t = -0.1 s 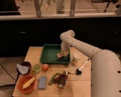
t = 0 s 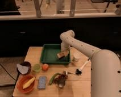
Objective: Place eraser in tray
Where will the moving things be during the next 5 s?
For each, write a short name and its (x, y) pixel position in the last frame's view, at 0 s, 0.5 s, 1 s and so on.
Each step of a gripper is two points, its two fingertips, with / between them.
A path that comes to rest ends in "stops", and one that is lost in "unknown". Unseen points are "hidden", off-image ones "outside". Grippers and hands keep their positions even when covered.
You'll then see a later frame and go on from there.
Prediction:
robot's right gripper: (64, 55)/(63, 54) (64, 55)/(63, 54) (64, 55)/(63, 54) (64, 55)/(63, 54) (64, 55)/(63, 54) (64, 55)/(63, 54) (64, 55)/(63, 54) (64, 55)/(63, 54) (64, 55)/(63, 54) (65, 57)/(61, 52) (66, 58)/(58, 51)

